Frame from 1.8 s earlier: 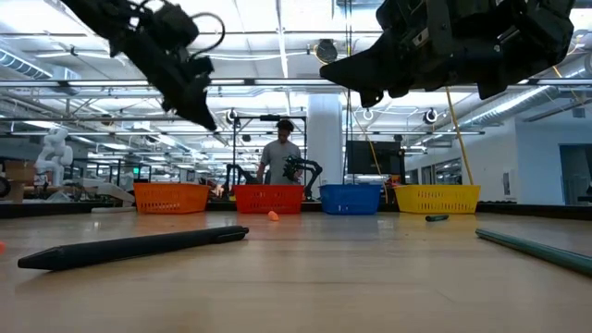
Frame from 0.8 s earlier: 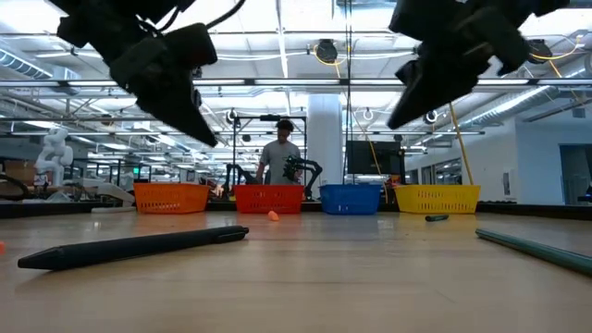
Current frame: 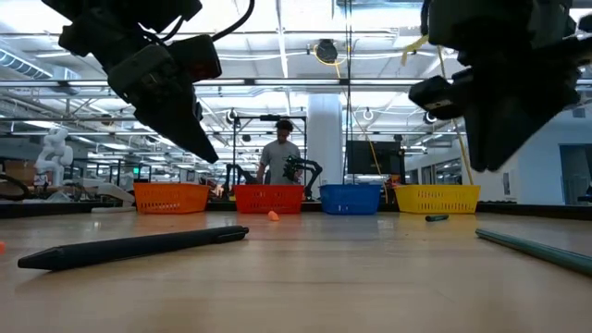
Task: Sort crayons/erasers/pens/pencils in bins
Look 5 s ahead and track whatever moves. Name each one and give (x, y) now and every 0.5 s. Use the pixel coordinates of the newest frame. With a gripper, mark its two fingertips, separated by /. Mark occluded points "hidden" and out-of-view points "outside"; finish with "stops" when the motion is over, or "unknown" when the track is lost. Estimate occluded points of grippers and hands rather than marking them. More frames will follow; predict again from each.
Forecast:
green pencil: (541, 251) (531, 251) (427, 242) (401, 195) (402, 142) (413, 152) hidden hidden hidden hidden hidden
robot's left gripper: (215, 159)/(214, 158) (214, 159)/(214, 159) (214, 159)/(214, 159) (207, 162)/(206, 162) (203, 145)/(203, 145) (199, 142)/(198, 141) (199, 141)/(198, 140) (198, 141)/(197, 140) (200, 144)/(199, 143) (246, 156)/(246, 156) (266, 197)/(271, 197)
robot's right gripper: (490, 166)/(482, 167) (525, 242)/(495, 238) (506, 253)/(500, 252) (460, 210)/(458, 209) (443, 140)/(442, 139) (440, 157)/(441, 156) (456, 175)/(456, 174) (459, 190)/(459, 187) (440, 146)/(444, 137) (405, 128)/(405, 128) (381, 109)/(381, 109)

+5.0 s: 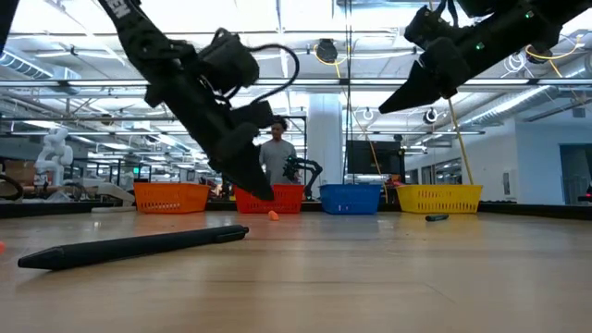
robot's left gripper: (266, 197)/(271, 197) (273, 217)/(275, 217) (268, 207)/(268, 207) (314, 134)/(315, 134) (352, 155)/(353, 155) (356, 172)/(358, 171) (356, 169)/(365, 165) (338, 116)/(339, 116) (287, 95)/(287, 95) (240, 116)/(241, 115) (236, 117)/(237, 117)
robot's right gripper: (381, 109)/(381, 109) (379, 105)/(379, 105) (379, 106)/(379, 106) (386, 112)/(386, 112) (387, 103)/(387, 103) (387, 101)/(387, 101) (387, 101)/(387, 101) (412, 130)/(412, 130) (439, 183)/(439, 183) (444, 208)/(434, 205) (447, 221)/(438, 219)

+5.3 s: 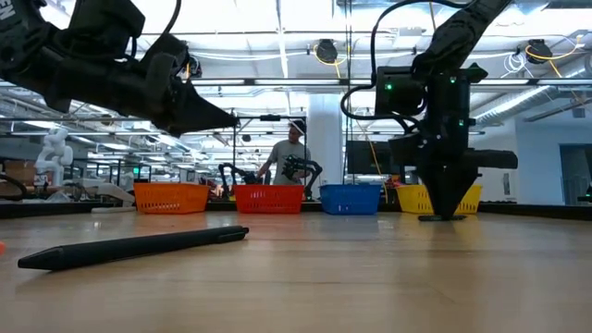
dark green pen: (442, 217) (436, 215) (359, 160) (308, 132) (295, 146) (282, 159) hidden hidden hidden hidden hidden
robot's left gripper: (235, 120)/(235, 120) (211, 127)/(211, 127) (203, 131)/(203, 130) (204, 127)/(204, 127) (204, 127)/(204, 126) (204, 127)/(204, 126) (204, 127)/(204, 126) (204, 128)/(204, 127) (203, 143)/(203, 143) (185, 175)/(185, 175) (28, 195)/outside
robot's right gripper: (448, 224)/(443, 223) (438, 215)/(436, 215) (373, 165)/(373, 166) (296, 120)/(297, 120) (284, 154)/(285, 154) (284, 160)/(285, 160) (283, 169)/(284, 169) (285, 173)/(289, 173) (290, 135)/(290, 135) (328, 111)/(328, 111) (336, 104)/(336, 104)

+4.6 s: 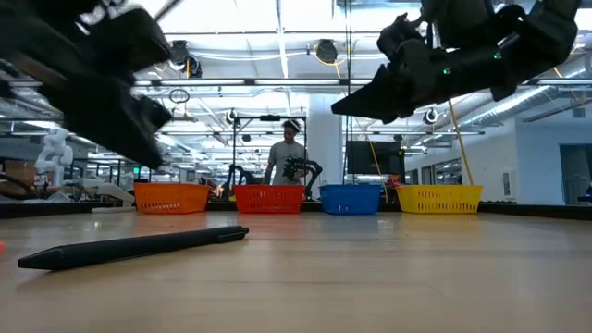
orange cap eraser: (1, 247) (2, 247) (19, 241) (142, 201) (269, 157) (290, 136) (289, 128) (289, 121) (322, 137) hidden hidden
robot's left gripper: (164, 166)/(164, 165) (17, 217)/outside (4, 252)/outside (167, 191)/(167, 191) (272, 153)/(273, 153) (288, 135)/(289, 134) (292, 128)/(292, 128) (271, 101)/(273, 94) (224, 116)/(224, 108) (201, 116)/(199, 108) (189, 128)/(186, 121)
robot's right gripper: (334, 110)/(334, 110) (336, 103)/(336, 103) (336, 101)/(336, 101) (336, 94)/(336, 94) (333, 114)/(331, 120) (304, 128)/(304, 134) (299, 132)/(299, 132) (297, 125)/(297, 125) (330, 126)/(330, 126) (357, 173)/(357, 173) (356, 186)/(357, 186)

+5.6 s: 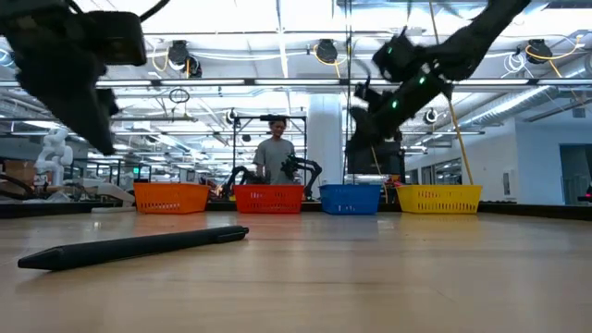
red pen: hidden hidden hidden hidden hidden hidden (57, 162) (162, 154) (251, 148) (266, 157) hidden
robot's left gripper: (113, 153)/(108, 146) outside outside outside outside outside outside (155, 170)/(155, 170) (254, 158)/(254, 159) (249, 164)/(249, 164) (262, 188)/(263, 188)
robot's right gripper: (346, 152)/(348, 153) (346, 105)/(346, 105) (346, 100)/(346, 100) (346, 98)/(346, 98) (346, 97)/(346, 97) (346, 97)/(346, 97) (345, 98)/(345, 98) (325, 115)/(325, 115) (324, 116)/(324, 116) (327, 123)/(327, 123) (327, 125)/(327, 125)

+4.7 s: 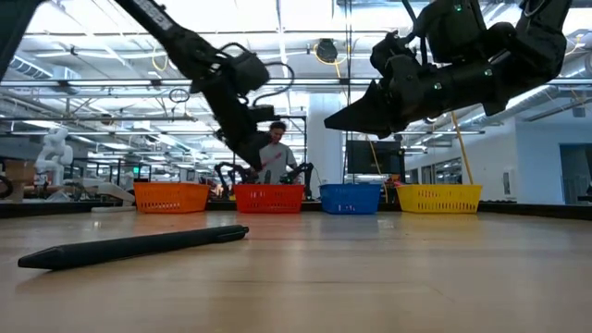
black pen: (133, 247) (133, 247) (133, 247) (133, 247) (133, 247) (133, 247) (133, 247) (133, 247) (133, 247) (131, 247) (142, 200)
robot's left gripper: (258, 169)/(259, 169) (263, 194)/(263, 195) (262, 195)/(265, 197) (268, 139)/(268, 140) (259, 138)/(259, 138) (226, 119)/(226, 119) (233, 95)/(233, 95) (187, 155)/(205, 152) (174, 200)/(201, 203) (130, 254)/(149, 261) (125, 233)/(126, 234)
robot's right gripper: (327, 124)/(327, 124) (327, 126)/(327, 126) (327, 126)/(327, 126) (348, 135)/(348, 135) (374, 127)/(374, 127) (376, 127)/(376, 127) (391, 108)/(391, 108) (408, 97)/(408, 97) (416, 97)/(416, 97) stops

